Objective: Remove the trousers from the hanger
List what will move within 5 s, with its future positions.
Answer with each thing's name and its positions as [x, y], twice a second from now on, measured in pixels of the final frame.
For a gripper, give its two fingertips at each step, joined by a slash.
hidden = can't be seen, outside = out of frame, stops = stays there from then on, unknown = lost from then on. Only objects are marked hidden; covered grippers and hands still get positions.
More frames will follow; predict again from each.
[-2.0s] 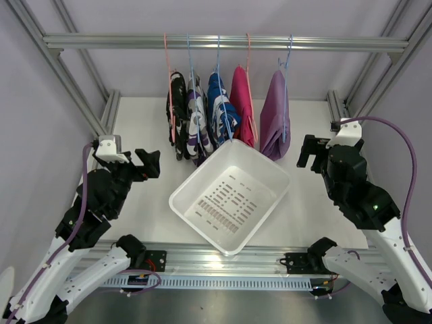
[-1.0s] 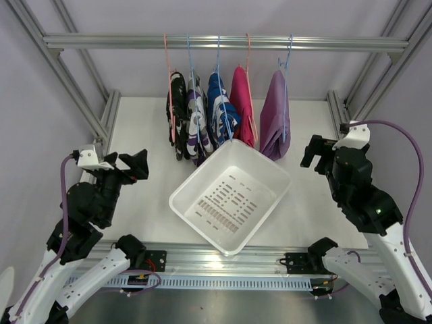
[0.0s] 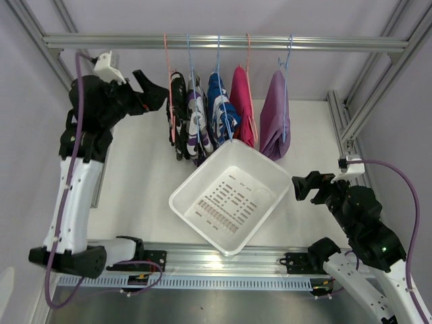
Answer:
pink wire hanger: [170, 91] [170, 91] [171, 91] [173, 91] [175, 90] [175, 90] [175, 89] [173, 82] [171, 79] [169, 84] [172, 90]
robot's left gripper: [145, 94]/[167, 90] [173, 95]/[186, 90] [179, 93]/[188, 89] [181, 92]/[187, 89] [183, 91]/[186, 89] [182, 91]/[183, 90] [180, 88]/[181, 87] [178, 80]/[179, 79] [170, 75]/[171, 74] [165, 83]/[165, 83] [159, 97]/[171, 92]

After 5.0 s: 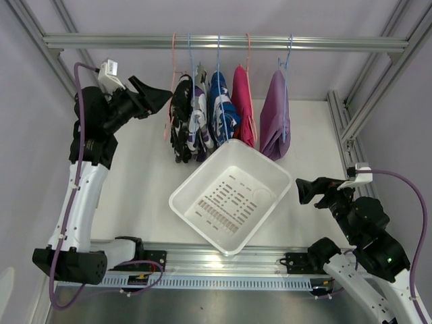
black and white patterned trousers: [182, 119] [181, 120] [182, 120] [183, 120] [182, 117] [180, 106] [170, 103] [153, 120] [158, 157] [170, 182] [172, 187]
pink wire hanger: [172, 90] [171, 91] [174, 92] [176, 92] [176, 90] [172, 82] [160, 82] [147, 106] [151, 141] [165, 182] [168, 190]
robot's left gripper: [159, 97]/[171, 92] [175, 101]/[185, 97] [188, 98]/[191, 95] [192, 97]/[192, 95] [192, 94]/[192, 92] [189, 86]/[190, 85] [176, 85]/[177, 85] [161, 106]/[162, 106] [146, 131]/[146, 131] [145, 136]/[150, 136] [144, 155]/[161, 153]
robot's right gripper: [298, 179]/[322, 177] [298, 179]/[322, 177] [299, 178]/[323, 177] [299, 178]/[324, 178] [299, 179]/[323, 178] [299, 179]/[323, 178] [299, 179]/[324, 178] [299, 179]/[323, 178] [296, 179]/[320, 178] [289, 179]/[314, 177] [276, 169]/[299, 164]

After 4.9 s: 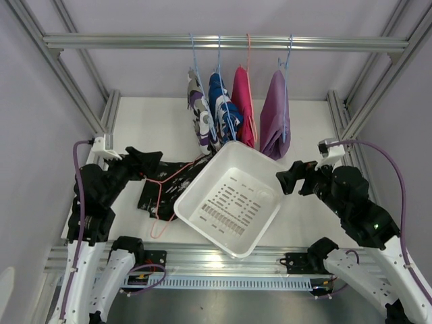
robot's left gripper: [143, 154]/[161, 152] [138, 160]/[156, 156] [102, 173]/[121, 160] [85, 189]/[102, 169] [86, 189]/[103, 168] [90, 186]/[107, 167] [91, 184]/[109, 166] [92, 183]/[110, 165] stops
robot's right gripper: [277, 173]/[301, 169] [227, 149]/[248, 131] [165, 172]/[183, 154] [158, 186]/[173, 174] [156, 207]/[169, 197] [152, 209]/[163, 203] [152, 207]/[155, 206] [161, 201]/[161, 201] [159, 198]/[163, 197] [154, 195]/[158, 195] [154, 192]/[158, 191]

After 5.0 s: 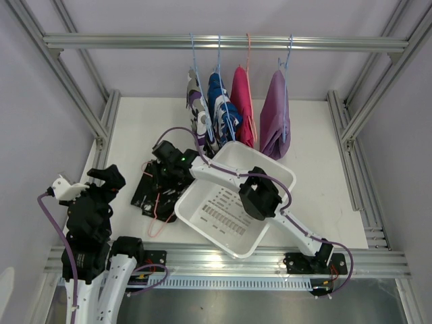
pink wire hanger: [165, 186] [165, 186] [165, 186] [166, 185] [167, 185] [167, 183] [161, 177] [165, 174] [171, 173] stops
white plastic basket: [234, 199] [234, 199] [234, 199] [234, 199] [234, 199] [236, 199] [236, 199] [236, 199] [239, 200] [242, 200] [243, 200]
robot's left gripper: [94, 182]/[113, 165] [94, 182]/[113, 165] [95, 182]/[114, 165] [95, 182]/[114, 165] [96, 182]/[114, 165] [96, 182]/[114, 165] [99, 179]/[118, 164] [113, 170]/[133, 160] [130, 156]/[147, 148] [157, 169]/[166, 155] [162, 168]/[167, 152]
robot's right gripper: [154, 192]/[158, 191] [156, 190]/[160, 190] [159, 189]/[163, 189] [158, 189]/[162, 189] [160, 189]/[160, 189] [159, 186]/[159, 186] [155, 175]/[155, 175] [161, 169]/[161, 169] [167, 166]/[167, 166] [171, 170]/[171, 170] [168, 170]/[168, 170]

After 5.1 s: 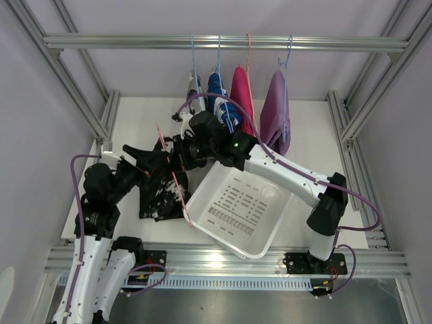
black and white patterned trousers: [164, 181] [164, 182] [164, 184] [163, 186] [163, 187] [163, 186] [163, 188] [163, 189] [158, 195] [147, 205] [142, 212]
pink wire hanger: [173, 173] [172, 177] [172, 181] [172, 184] [169, 186] [165, 184] [163, 181] [158, 173] [152, 171] [145, 175] [139, 178]
robot's left gripper: [163, 166]/[167, 152] [159, 165]/[163, 152] [145, 168]/[144, 153] [161, 162]/[159, 148] [162, 154]/[161, 147] [165, 150]/[165, 150] [165, 147]/[165, 147] [158, 134]/[158, 134] [157, 134]/[157, 134] [153, 138]/[153, 136] [138, 162]/[141, 153]
robot's right gripper: [168, 170]/[168, 170] [166, 170]/[166, 170] [168, 180]/[168, 180] [168, 182]/[168, 182] [163, 184]/[163, 184] [162, 186]/[162, 186] [160, 193]/[164, 189] [172, 203]/[180, 193] [164, 218]/[170, 207] [163, 219]/[163, 219] [164, 217]/[164, 217]

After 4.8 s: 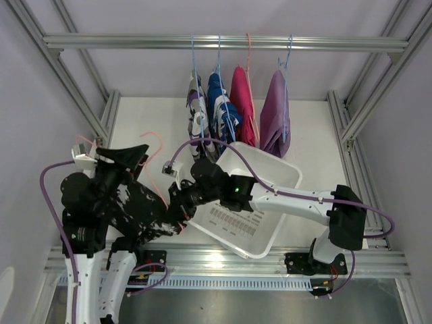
black and white patterned trousers: [140, 211] [145, 212] [150, 213] [148, 213] [145, 212] [146, 200] [150, 187] [154, 180] [153, 176] [154, 176] [156, 179]
pink wire hanger: [140, 178] [136, 178] [132, 178] [130, 178] [128, 176] [131, 161] [137, 146] [140, 145] [140, 145] [142, 148] [145, 154]
robot's left gripper: [146, 153]/[147, 144] [130, 172]/[137, 162] [145, 176]/[149, 168] [150, 166]/[150, 166] [147, 159]/[147, 159] [144, 145]/[144, 145] [152, 134]/[152, 134] [154, 129]/[154, 129] [158, 132]/[158, 132] [159, 138]/[159, 138] [162, 141]/[162, 141]
robot's right gripper: [165, 219]/[165, 219] [165, 212]/[165, 212] [162, 214]/[162, 214] [158, 214]/[158, 214] [152, 213]/[154, 211] [153, 218]/[160, 197] [189, 201]/[205, 180] [186, 187]/[205, 168] [180, 191]/[197, 171] [176, 197]/[192, 176] [166, 202]/[180, 181]

